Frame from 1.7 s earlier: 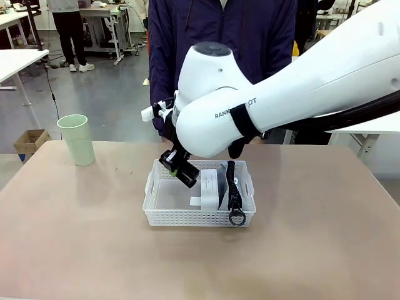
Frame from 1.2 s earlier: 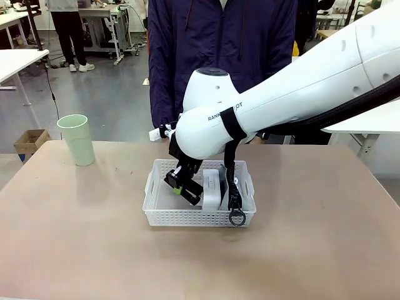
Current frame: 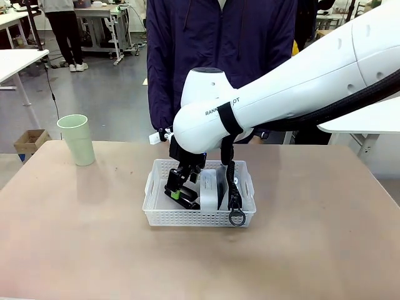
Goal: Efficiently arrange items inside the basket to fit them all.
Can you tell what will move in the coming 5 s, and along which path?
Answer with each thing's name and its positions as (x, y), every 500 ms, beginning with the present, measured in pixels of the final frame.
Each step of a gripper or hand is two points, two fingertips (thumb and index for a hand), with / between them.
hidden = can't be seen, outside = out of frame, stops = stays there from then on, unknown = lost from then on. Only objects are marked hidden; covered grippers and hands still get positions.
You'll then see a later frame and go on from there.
black stapler: (182, 196) (182, 196) (182, 196) (183, 196) (189, 196) (196, 194) stops
hand on the left: (173, 147)/(169, 153) (174, 140)/(170, 146) (176, 134)/(171, 139) (175, 149)/(174, 159) (179, 176)/(177, 189) (185, 166)/(186, 178) (182, 141)/(184, 151) (173, 143)/(171, 151) (165, 145)/(162, 152) (161, 145)/(157, 153) (156, 146)/(152, 153)
hand on the right: (248, 148)/(251, 154) (237, 138)/(241, 143) (226, 129)/(230, 133) (192, 140)/(195, 154) (168, 159)/(177, 185) (175, 150)/(184, 178) (189, 127)/(190, 154) (211, 138)/(213, 154) (226, 145)/(229, 153) (229, 146)/(233, 154) (233, 147)/(237, 154)
robot's left gripper: outside outside outside outside outside outside outside outside outside/(16, 127) (6, 121)/(18, 120) (29, 134)/(24, 124)
robot's right gripper: (193, 183)/(175, 197) (191, 175)/(173, 188) (240, 157)/(223, 161) (317, 171)/(307, 154) (361, 167)/(367, 134) stops

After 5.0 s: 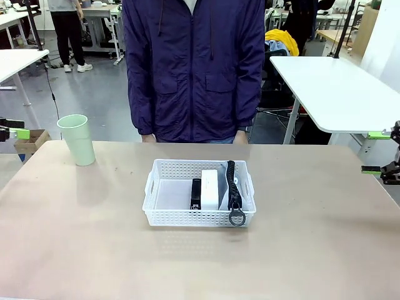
light green cup: (77, 140) (77, 140) (77, 140) (77, 140) (77, 140) (77, 140) (77, 140) (77, 140) (77, 141) (73, 143) (61, 150)
hand on the left: (156, 146)/(152, 153) (170, 146)/(166, 153) (179, 146)/(175, 153) (179, 146)/(175, 153) (177, 146)/(173, 153) (176, 146)/(172, 153) (175, 146)/(171, 153) (176, 146)/(172, 153) (178, 146)/(175, 153) stops
hand on the right: (233, 147)/(237, 154) (245, 147)/(249, 154) (254, 147)/(257, 154) (254, 147)/(258, 154) (252, 147)/(256, 154) stops
robot's left gripper: (29, 134)/(24, 124) (32, 134)/(25, 124) (40, 140)/(32, 129) (60, 156)/(52, 144) (75, 161)/(69, 149) (82, 159)/(77, 147) (88, 152)/(83, 140) (86, 147)/(83, 135) (88, 145)/(86, 137) (86, 145)/(83, 135) (69, 155)/(70, 150)

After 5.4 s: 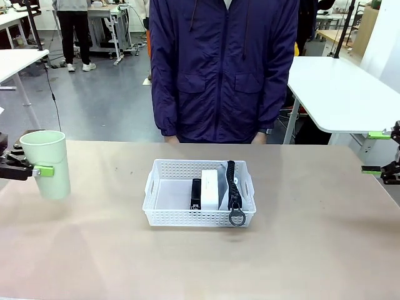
light green cup: (47, 164) (47, 165) (61, 162) (109, 158) (166, 168) (174, 159) (182, 155) (185, 165) (183, 165) (177, 177) (177, 180)
robot's left gripper: (54, 172)/(59, 159) (54, 173)/(60, 159) (63, 173)/(72, 157) (124, 152)/(123, 147) (185, 173)/(164, 172) (197, 141)/(175, 146) (199, 150)/(175, 155) (203, 158)/(176, 166) (200, 160)/(175, 166) (191, 176)/(165, 178) (191, 185)/(165, 187)

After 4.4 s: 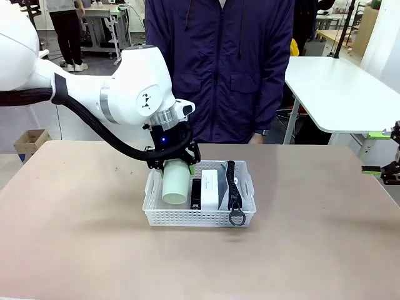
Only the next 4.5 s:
light green cup: (177, 177) (177, 180) (176, 183) stops
robot's left gripper: (192, 174)/(167, 176) (191, 184)/(165, 185) (191, 185)/(166, 186) (192, 184)/(164, 185) (192, 183)/(164, 184) (188, 166)/(159, 171) (115, 151)/(106, 168) (12, 119)/(41, 150) (17, 112)/(46, 142) (12, 114)/(42, 143)

